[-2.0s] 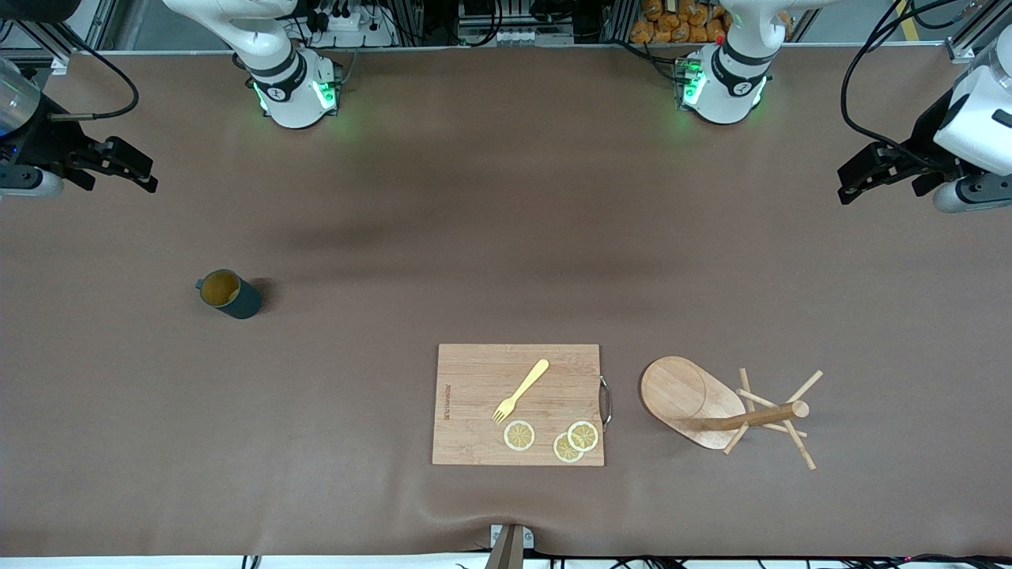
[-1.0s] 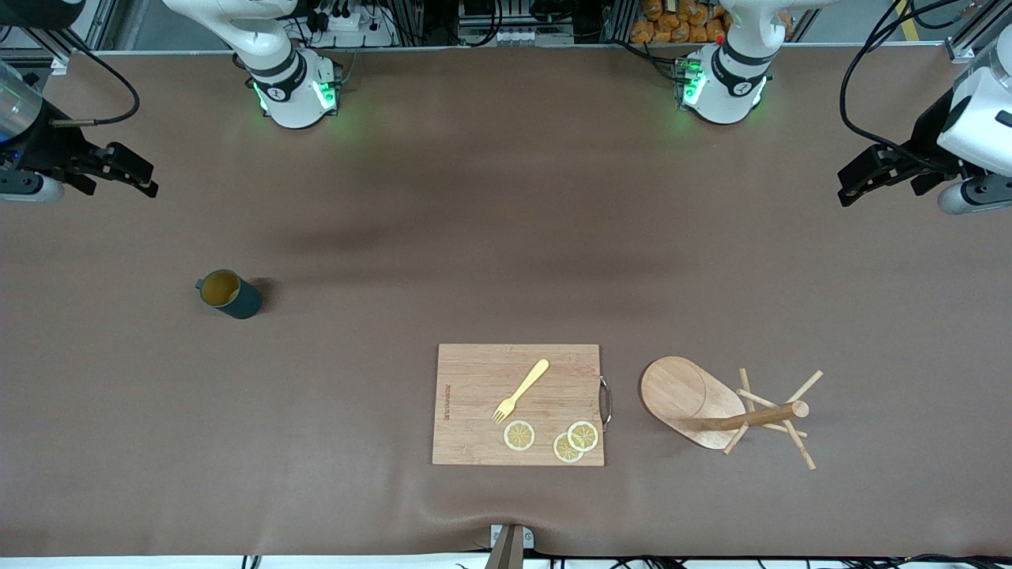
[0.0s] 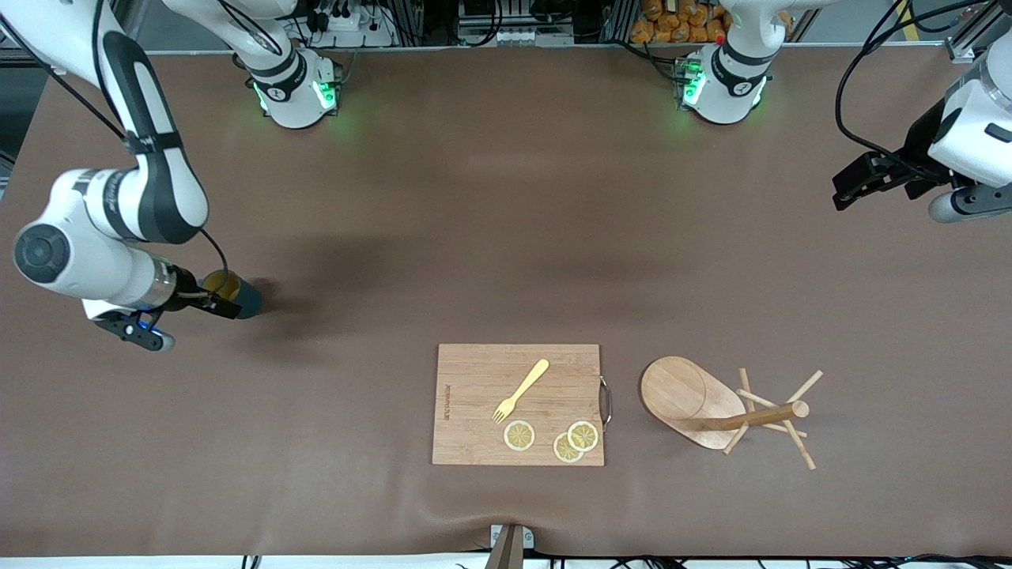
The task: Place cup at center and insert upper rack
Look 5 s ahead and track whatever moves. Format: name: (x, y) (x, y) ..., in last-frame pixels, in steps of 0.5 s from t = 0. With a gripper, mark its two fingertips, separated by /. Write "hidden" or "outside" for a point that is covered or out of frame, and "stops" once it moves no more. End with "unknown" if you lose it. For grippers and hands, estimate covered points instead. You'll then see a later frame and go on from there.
dark teal cup: (231, 294) (231, 294) (232, 294) (233, 299) (239, 297) (315, 267) (412, 227) (503, 190) (516, 188) stops
robot's left gripper: (839, 205)/(904, 194) (838, 205)/(903, 194) (835, 206)/(900, 195) (834, 206)/(900, 195) (834, 206)/(900, 195) (834, 205)/(900, 195) (834, 205)/(900, 195) (833, 205)/(898, 195) (829, 205)/(895, 195) (822, 205)/(887, 196) (816, 204)/(881, 196)
robot's right gripper: (195, 292)/(234, 309) (209, 290)/(245, 311) (220, 294)/(248, 311) (236, 304)/(237, 305) (239, 305)/(241, 306) (330, 280)/(331, 282) (445, 229)/(447, 231) (509, 192)/(511, 194) (526, 189)/(527, 191) (528, 192)/(529, 193) (519, 192)/(535, 210)

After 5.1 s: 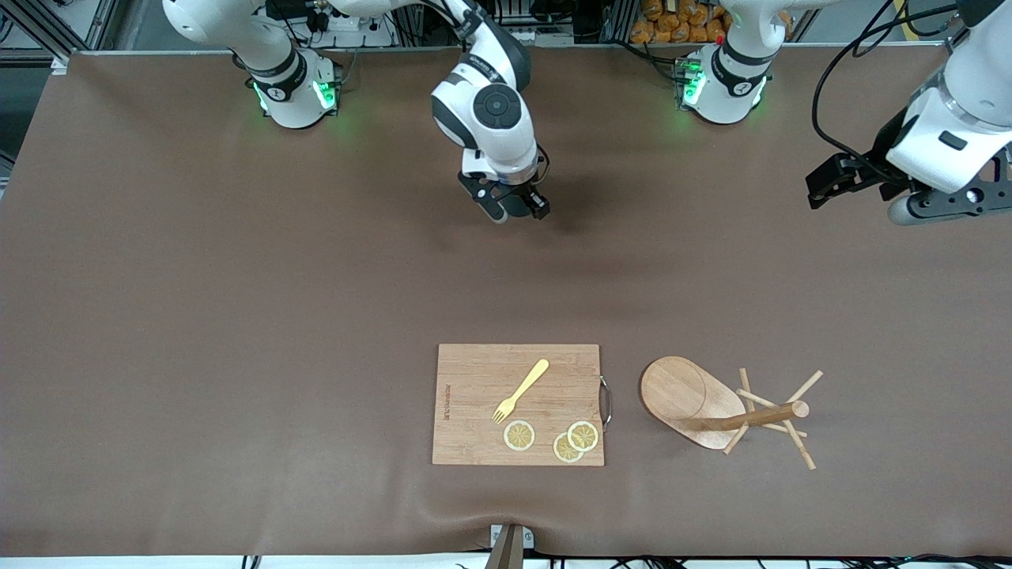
robot's left gripper: (813, 204)/(879, 195) (757, 193)/(820, 181) (689, 178)/(749, 165) (615, 168)/(669, 148) (541, 138)/(587, 111) (458, 126)/(495, 98) (433, 149)/(462, 122) (449, 170)/(473, 143) (470, 180)/(492, 151) (475, 181)/(498, 153) (478, 184)/(500, 158)
robot's right gripper: (515, 192)/(535, 213) (457, 197)/(493, 222) (326, 218)/(371, 233) (248, 213)/(298, 222) (127, 186)/(182, 187) (115, 180)/(167, 182) (99, 185)/(150, 190) (105, 193)/(157, 195) (112, 194)/(163, 196) stops

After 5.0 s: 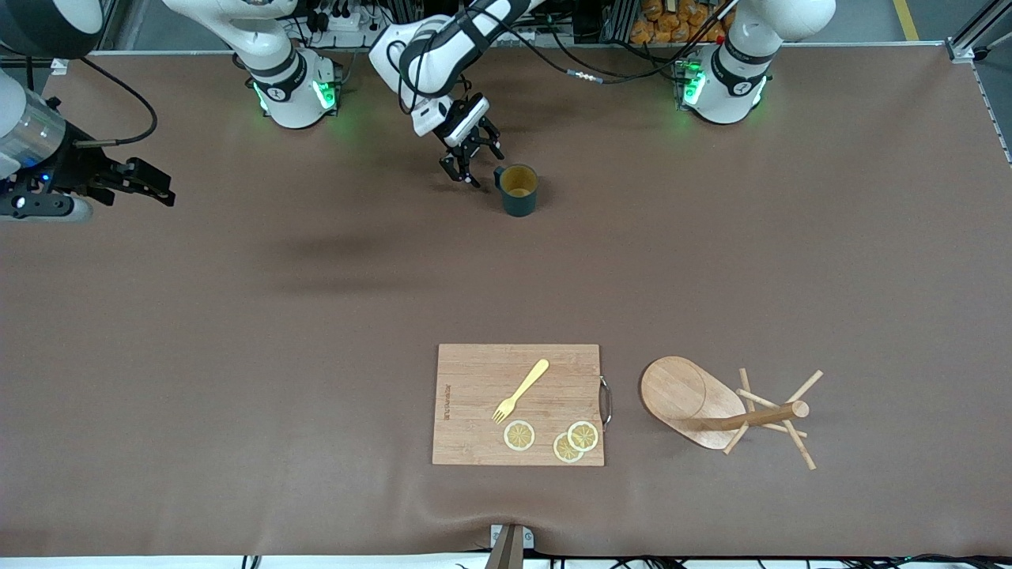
dark teal cup: (517, 190) (517, 190) (517, 190) (517, 191) (516, 197) (514, 201) (512, 203) (512, 209) (516, 218) (535, 242) (556, 265)
robot's left gripper: (478, 184)/(500, 158) (488, 186)/(508, 159) (494, 187)/(509, 166) (501, 187)/(509, 175) (500, 187)/(505, 180) (499, 198)/(503, 191) (496, 198)/(500, 191) (486, 195)/(490, 187) (487, 207)/(491, 198) (505, 227)/(508, 217) (526, 244)/(529, 233)

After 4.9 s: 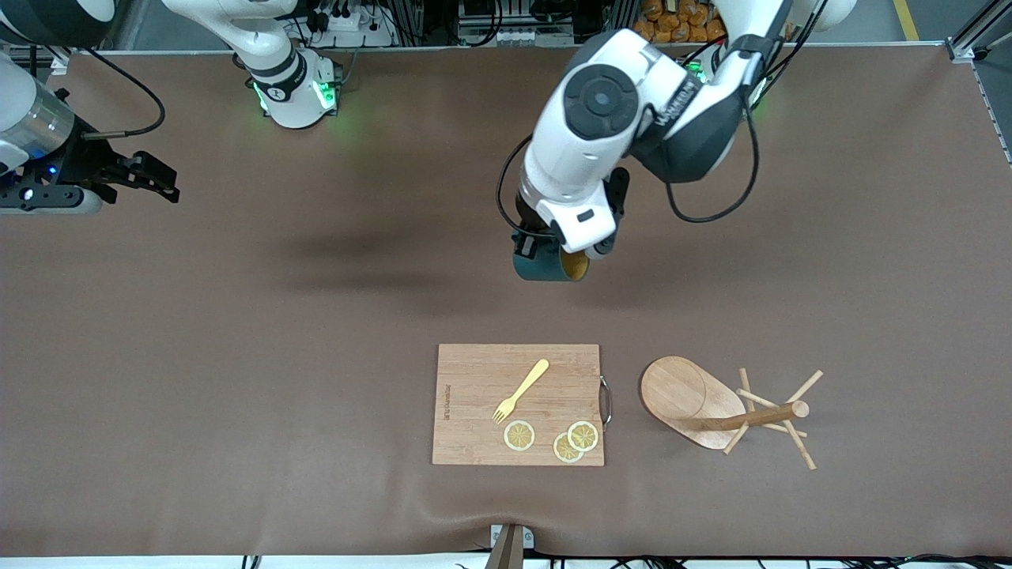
dark teal cup: (550, 259) (572, 278) (602, 298) (620, 310) (631, 317) (641, 324) (652, 336) (665, 354) (674, 369) (694, 382) (713, 394)
robot's left gripper: (521, 240)/(525, 229) (547, 260)/(550, 248) (585, 284)/(586, 271) (603, 294)/(604, 280) (620, 301)/(620, 286) (638, 307)/(638, 292) (655, 322)/(655, 307) (673, 341)/(672, 326) (682, 356)/(681, 342) (698, 368)/(697, 354) (733, 382)/(730, 369)
robot's right gripper: (117, 197)/(174, 197) (118, 198)/(176, 197) (78, 167)/(139, 168) (54, 154)/(119, 150) (55, 158)/(120, 154) (43, 184)/(110, 178) (32, 197)/(101, 191) stops

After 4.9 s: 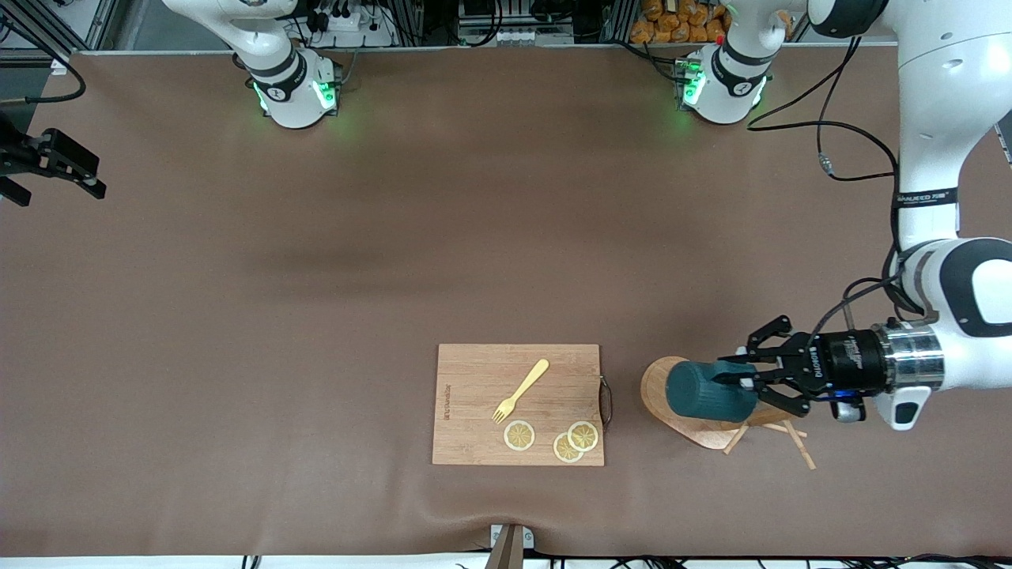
dark teal cup: (710, 392) (720, 398) (729, 403) (732, 401) (735, 399) stops
robot's left gripper: (720, 378)/(717, 364) (733, 386)/(730, 373) (738, 389)/(735, 376) (737, 391)/(735, 379) (739, 391)/(736, 378) (747, 384)/(744, 371) (745, 384)/(743, 372) (749, 387)/(746, 374) (750, 388)/(747, 375) (755, 396)/(747, 357) (790, 393)/(777, 333)

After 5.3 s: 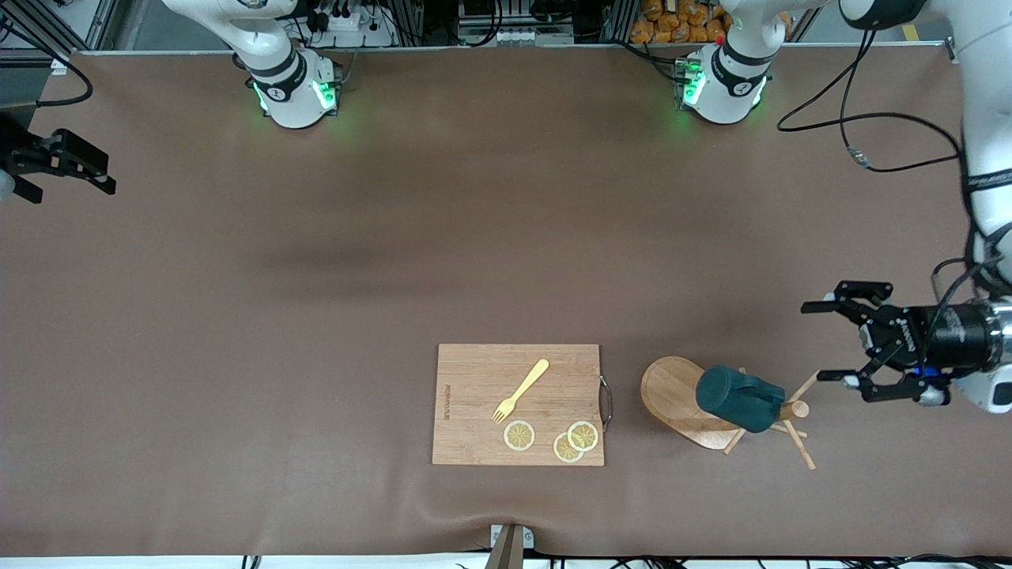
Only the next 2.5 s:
robot's left gripper: (818, 375)/(802, 311) (825, 310)/(819, 253) (787, 254)/(813, 216) (818, 252)/(869, 228) (819, 263)/(881, 248) (832, 243)/(896, 234)

